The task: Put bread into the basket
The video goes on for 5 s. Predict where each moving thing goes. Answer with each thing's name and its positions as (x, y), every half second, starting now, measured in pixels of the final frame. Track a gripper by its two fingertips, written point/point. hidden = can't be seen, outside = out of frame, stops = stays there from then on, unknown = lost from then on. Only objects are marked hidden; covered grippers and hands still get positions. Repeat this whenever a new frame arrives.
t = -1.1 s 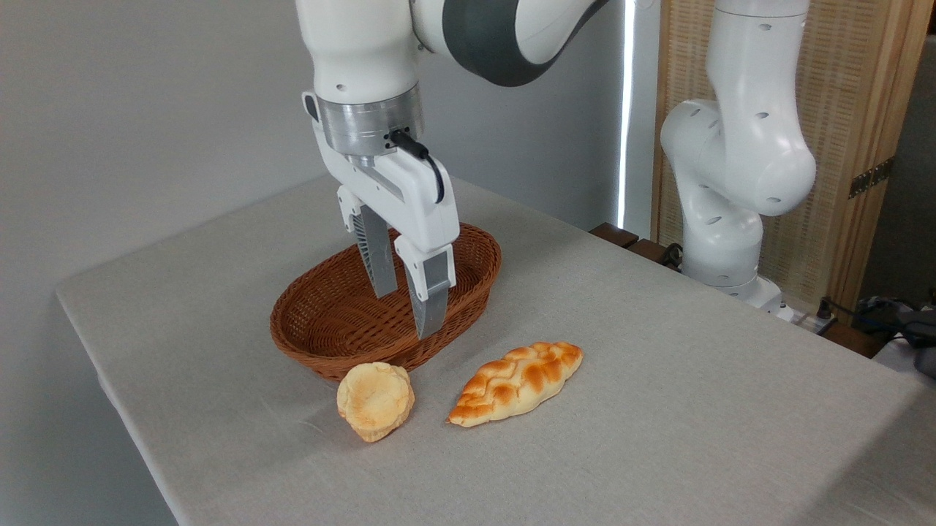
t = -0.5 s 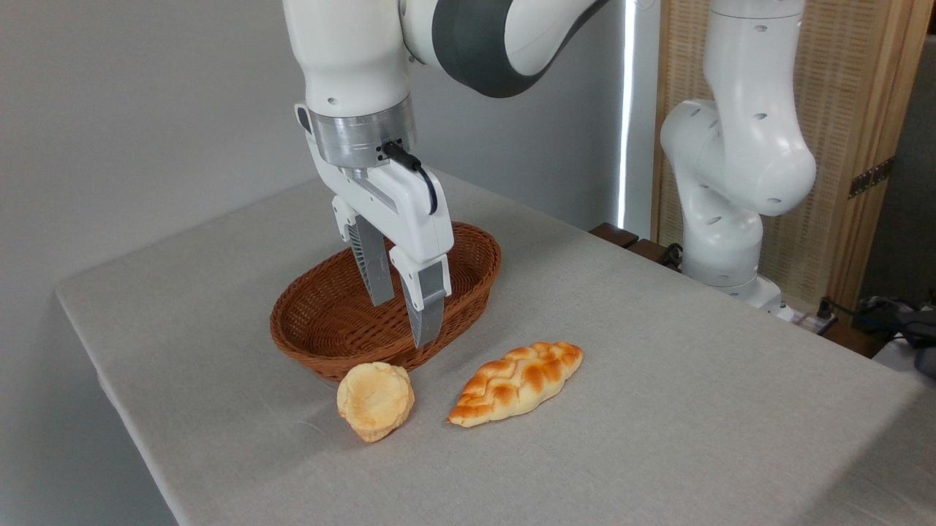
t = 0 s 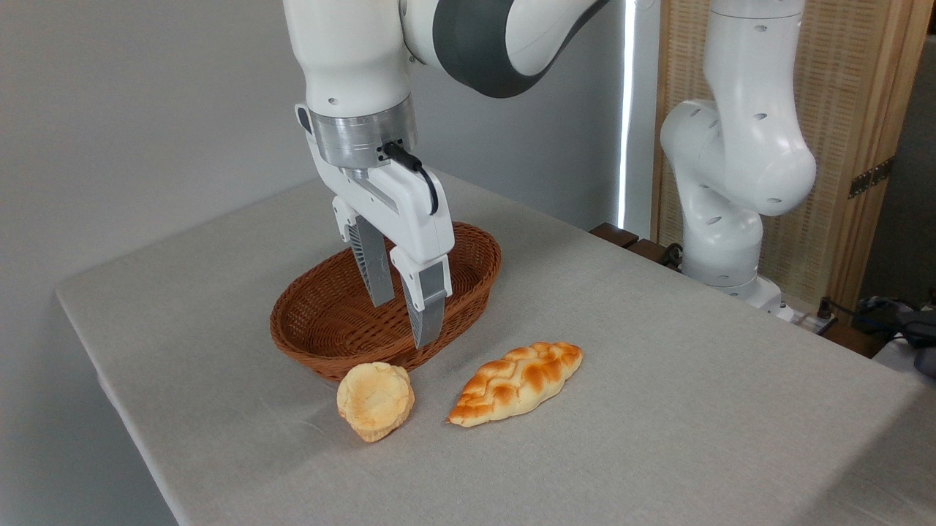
white gripper with gray fingers: (421, 348)/(379, 304) (421, 349)/(379, 307) (421, 351)/(379, 307) (409, 356)/(367, 312) (397, 361)/(356, 317) (373, 387)/(369, 344) (347, 417)/(388, 377) (343, 435)/(412, 394) (367, 434)/(435, 388) (366, 433)/(433, 388) (348, 434)/(415, 393)

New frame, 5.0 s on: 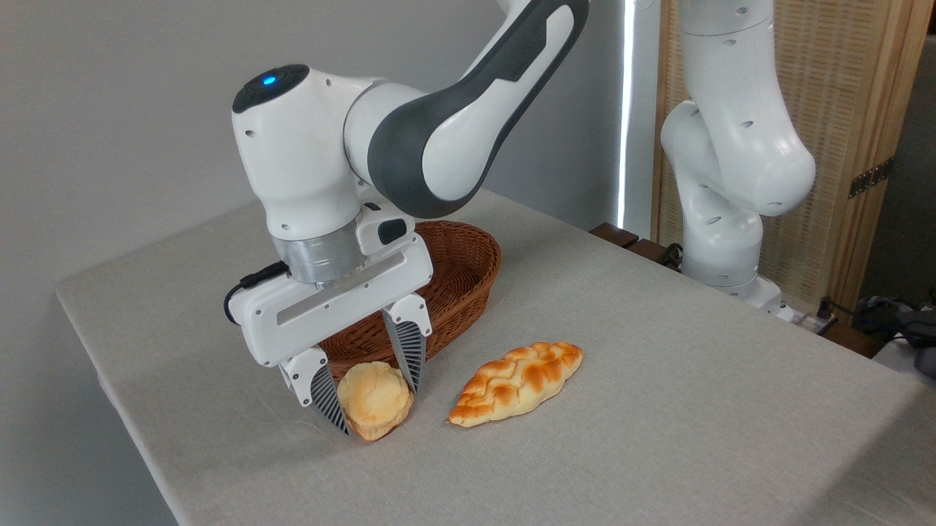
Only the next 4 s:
round pale bread bun: (374, 400) (373, 402) (369, 386) (365, 371) (361, 355) (342, 288) (336, 279) (328, 289) (334, 322)
white gripper with gray fingers: (348, 434)/(415, 393) (345, 434)/(411, 394) (350, 413)/(404, 377) (355, 392)/(396, 359) (360, 371)/(389, 342) (345, 304)/(361, 278) (345, 295)/(339, 273) (341, 302)/(319, 279) (348, 313)/(315, 277)

